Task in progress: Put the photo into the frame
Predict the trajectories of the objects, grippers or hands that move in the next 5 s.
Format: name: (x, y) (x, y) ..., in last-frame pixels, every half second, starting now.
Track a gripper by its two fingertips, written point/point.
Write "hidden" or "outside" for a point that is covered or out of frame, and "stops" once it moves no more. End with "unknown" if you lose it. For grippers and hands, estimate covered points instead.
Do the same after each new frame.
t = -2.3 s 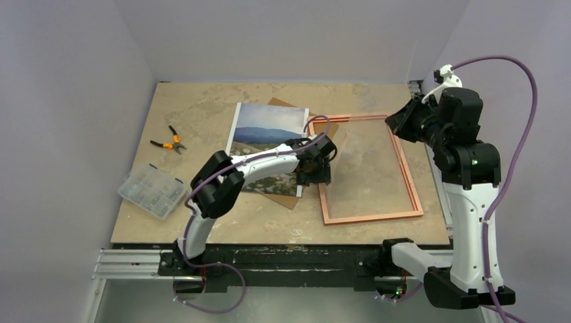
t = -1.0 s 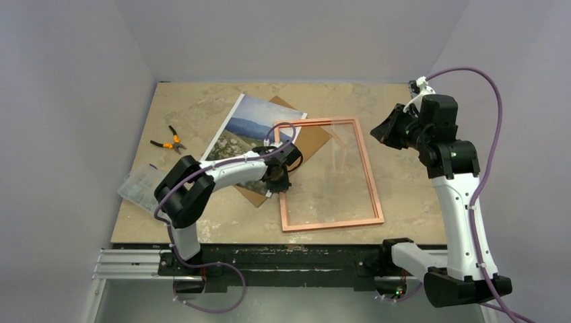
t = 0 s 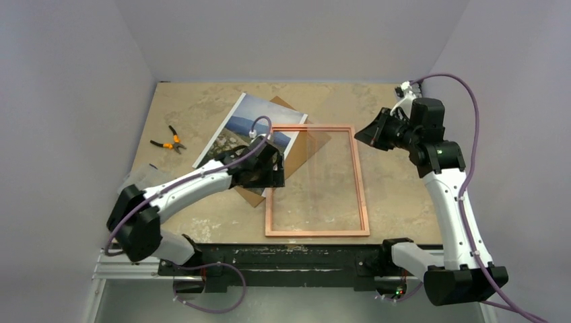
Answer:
clear plastic pane: (344, 152) (334, 154) (328, 157) (328, 157) (327, 158) (325, 158) (323, 159) (322, 159) (321, 157) stops
robot's left gripper: (261, 184)/(283, 184) (249, 192)/(265, 187) (252, 204)/(262, 201) (266, 205)/(271, 204) (263, 200)/(268, 199) (268, 200)/(268, 200) stops
robot's right gripper: (356, 134)/(356, 134) (346, 141)/(346, 141) (340, 144)/(340, 144) (340, 145)/(340, 145) (340, 146)/(340, 146) (338, 146)/(338, 146) (336, 145)/(336, 145) (333, 147)/(333, 147) (333, 145)/(333, 145) stops

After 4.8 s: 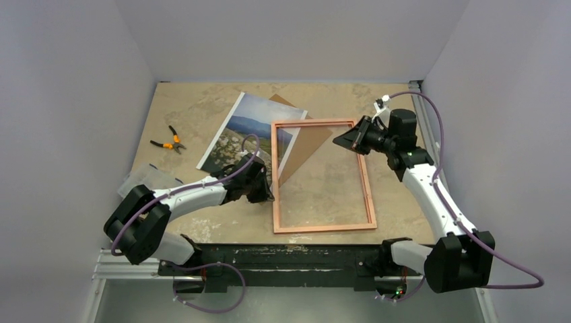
clear plastic pane: (322, 153) (320, 155) (320, 157) (320, 159) (319, 162) (317, 165) (317, 168) stops
robot's right gripper: (334, 140)/(334, 140) (333, 141)/(333, 141) (332, 144)/(332, 144) (332, 146)/(332, 146) (333, 150)/(333, 150) (333, 157)/(333, 157) (333, 160)/(334, 161) (333, 163)/(337, 164) (330, 164)/(342, 167) (333, 167)/(351, 170) (335, 168)/(356, 171)

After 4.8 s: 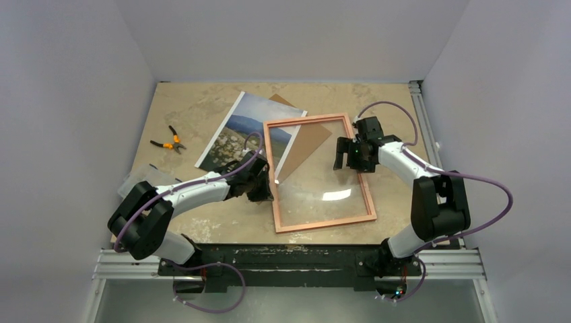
robot's left gripper: (272, 199)/(272, 199) (272, 199)/(272, 199) (272, 199)/(272, 199) (272, 199)/(272, 199) (272, 199)/(272, 199) (273, 199)/(273, 199) (273, 199)/(273, 199) (273, 198)/(273, 198) (274, 196)/(276, 196) (270, 197)/(279, 196) (275, 202)/(284, 201)
robot's right gripper: (335, 168)/(355, 171) (337, 169)/(359, 171) (339, 169)/(362, 171) (339, 169)/(362, 172) (331, 169)/(352, 172) (332, 167)/(353, 172) (351, 166)/(371, 172) (363, 173)/(365, 174) (367, 176)/(369, 176) (362, 174)/(377, 179) (355, 166)/(375, 174)

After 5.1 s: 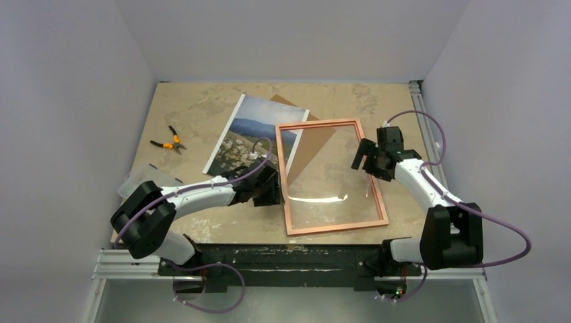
wooden picture frame: (327, 175) (327, 175) (330, 177) (344, 182) (354, 181) (361, 180) stops
landscape photo: (257, 143) (257, 143) (257, 143) (257, 143) (257, 143) (257, 143) (257, 143) (257, 143) (257, 143) (257, 144) (262, 154)
clear plastic pane: (327, 175) (327, 175) (330, 177) (344, 182) (354, 181) (361, 180) stops
robot's left gripper: (273, 203)/(283, 202) (275, 203)/(286, 201) (285, 204)/(286, 204) (298, 202)/(300, 202) (316, 204)/(321, 204) (312, 198)/(334, 193) (268, 193)/(283, 181) (214, 193)/(231, 179) (202, 205)/(222, 191) (209, 203)/(229, 190) (211, 204)/(230, 189)
robot's right gripper: (354, 166)/(374, 174) (351, 167)/(371, 175) (350, 164)/(370, 173) (349, 160)/(368, 168) (348, 160)/(367, 168) (346, 159)/(365, 168) (330, 162)/(349, 169) (292, 175)/(312, 175) (267, 165)/(286, 163) (264, 182)/(282, 176) (274, 192)/(292, 185)

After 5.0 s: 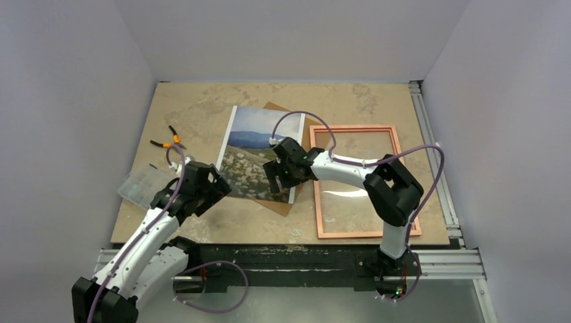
robot's left gripper: (212, 204)/(231, 189) (210, 210)/(228, 196) (222, 198)/(234, 187) (227, 192)/(235, 184) (225, 192)/(235, 181) (230, 191)/(238, 181) (233, 183)/(241, 175) (234, 181)/(242, 174) (235, 190)/(236, 189) (235, 180)/(235, 180) (239, 170)/(239, 170)
robot's right gripper: (273, 192)/(291, 185) (284, 193)/(302, 188) (284, 192)/(302, 189) (284, 192)/(302, 189) (284, 192)/(302, 189) (284, 192)/(302, 190) (284, 192)/(302, 190) (284, 192)/(302, 190) (284, 192)/(302, 190) (294, 193)/(314, 192) (319, 172)/(338, 177)

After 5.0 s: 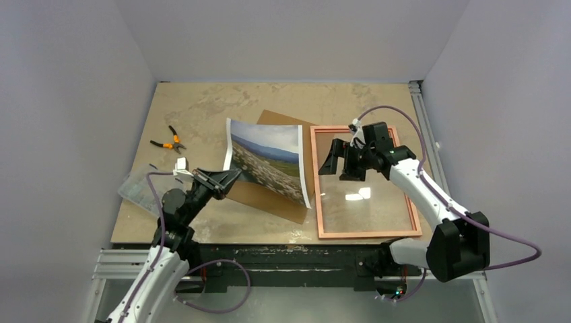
landscape photo: (267, 160) (269, 161) (266, 163) (271, 170) (287, 179) (302, 188) (305, 190) (302, 190) (297, 189) (308, 171) (332, 161)
robot's left gripper: (240, 170)/(240, 170) (247, 172)/(247, 172) (243, 171)/(243, 171) (239, 173)/(239, 173) (220, 186)/(224, 172) (218, 196)/(230, 180) (237, 201)/(250, 188) (252, 208)/(264, 198) (256, 208)/(267, 198) (254, 193)/(266, 184) (261, 153)/(275, 143)
robot's right gripper: (320, 172)/(338, 178) (315, 194)/(327, 206) (297, 188)/(304, 202) (289, 187)/(291, 193) (293, 169)/(293, 169) (327, 202)/(333, 204) (331, 196)/(353, 201) (332, 189)/(350, 196) (329, 190)/(331, 190) (335, 164)/(335, 164) (353, 134)/(353, 134)

